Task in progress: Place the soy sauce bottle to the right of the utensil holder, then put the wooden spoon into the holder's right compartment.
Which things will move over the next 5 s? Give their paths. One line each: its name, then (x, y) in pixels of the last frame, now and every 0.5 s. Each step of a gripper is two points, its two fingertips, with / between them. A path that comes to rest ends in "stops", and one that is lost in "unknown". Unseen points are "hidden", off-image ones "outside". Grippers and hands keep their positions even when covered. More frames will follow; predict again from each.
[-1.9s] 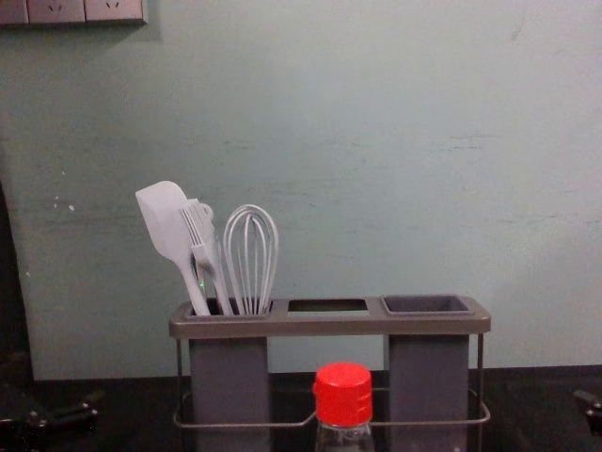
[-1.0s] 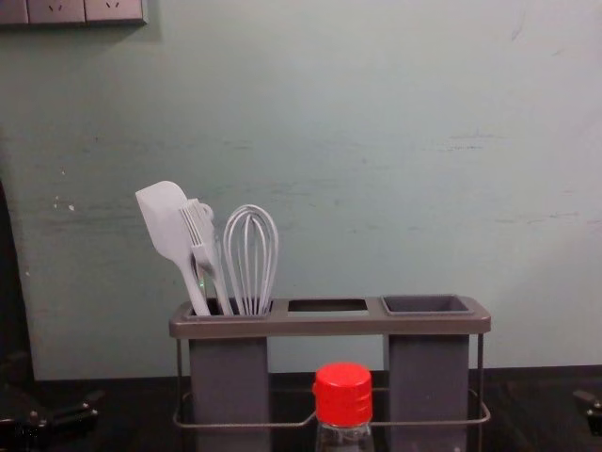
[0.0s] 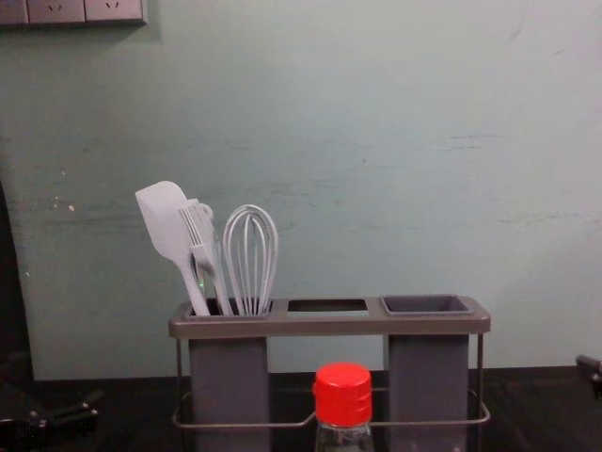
right gripper: (580, 363)/(600, 334) outside (591, 362)/(600, 320) (522, 411)/(550, 355) (431, 448)/(470, 383) (364, 450)/(408, 383) (324, 441)/(375, 373) (305, 427)/(359, 366) (290, 428)/(347, 367) (287, 426)/(338, 371) (299, 412)/(331, 380)

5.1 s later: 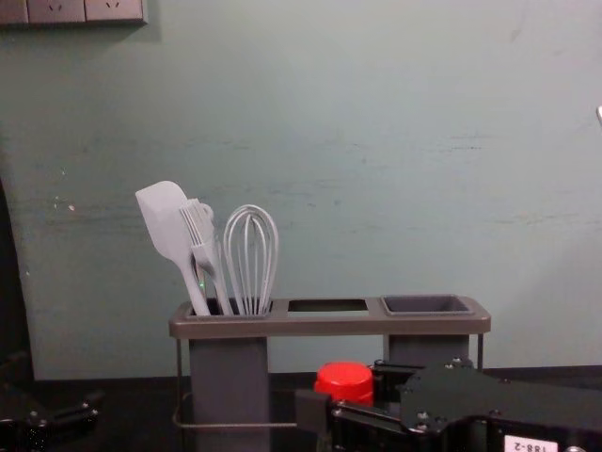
soy sauce bottle with red cap: (344, 437) (345, 436) (346, 434) (376, 423) (450, 404) (523, 385) (580, 379) (598, 375) (579, 368) (561, 363) (540, 367)
right gripper: (301, 410)/(329, 381) (301, 409)/(330, 381) (302, 405)/(331, 377) (333, 384)/(361, 357) (409, 343)/(433, 318) (485, 302)/(506, 280) (566, 285)/(575, 266) (582, 291)/(600, 276) (554, 288)/(579, 275) (533, 285)/(557, 273) (512, 292)/(536, 281)

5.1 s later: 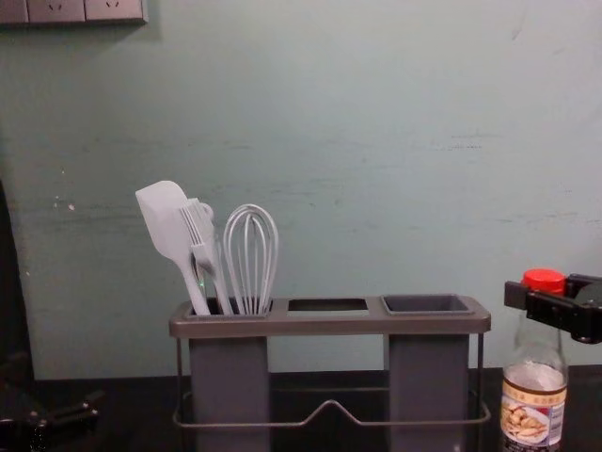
soy sauce bottle with red cap: (536, 368) (530, 374) stops
right gripper: (508, 294)/(531, 282) (501, 305)/(525, 294) (497, 307)/(525, 293) (493, 308)/(526, 293) (490, 310)/(527, 292) (488, 310)/(534, 289) (489, 303)/(542, 280) (506, 264)/(559, 239) (506, 249)/(553, 217) (474, 304)/(519, 268) (486, 399)/(528, 368)

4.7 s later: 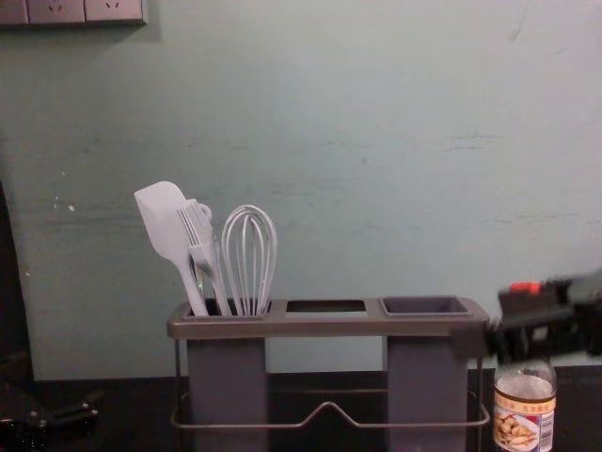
right gripper: (455, 341)/(502, 303) (506, 438)/(546, 411) outside outside outside outside outside outside outside outside outside

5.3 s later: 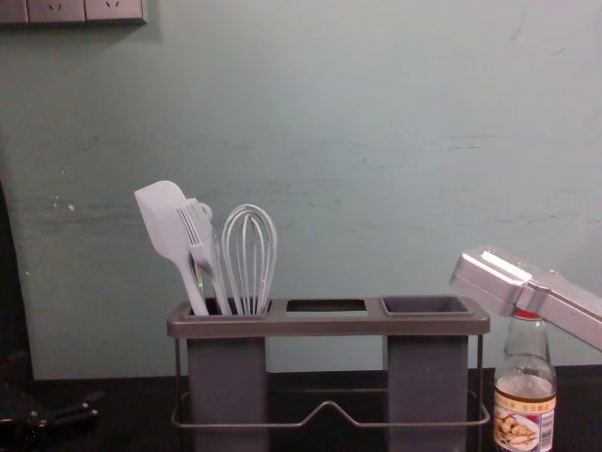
wooden spoon: hidden hidden (456, 444) (473, 372) (467, 280) (460, 187) (428, 152) (404, 142) (387, 152) (382, 171) (385, 195)
right gripper: outside outside (416, 450)/(435, 447) (395, 362)/(412, 337) (384, 243)/(401, 230) (373, 125)/(389, 122) (355, 90)/(372, 90) (339, 87)/(355, 87) (325, 100)/(341, 99) (320, 121)/(336, 118) (322, 146)/(338, 141)

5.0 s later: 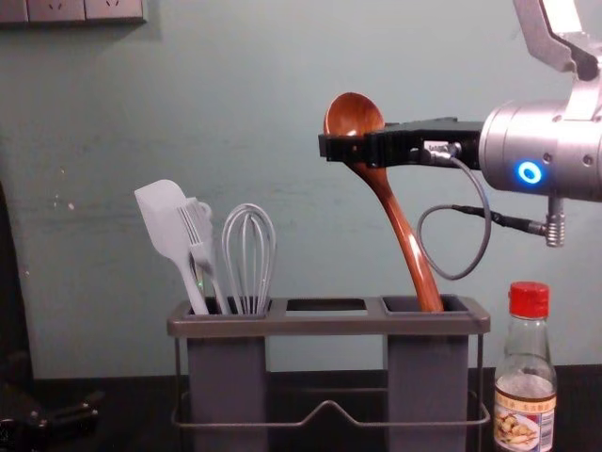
wooden spoon: (385, 195) (389, 216) (393, 237) (394, 261) (397, 285) (397, 290) (398, 295) stops
right gripper: (322, 146)/(338, 141) (329, 169)/(345, 163) (337, 192)/(353, 186) (340, 218)/(357, 210) (345, 246)/(361, 236) (346, 252)/(368, 240) (347, 257)/(374, 243) (373, 246)/(414, 230) (439, 208)/(502, 193) (505, 169)/(591, 156) (582, 249)/(600, 226)

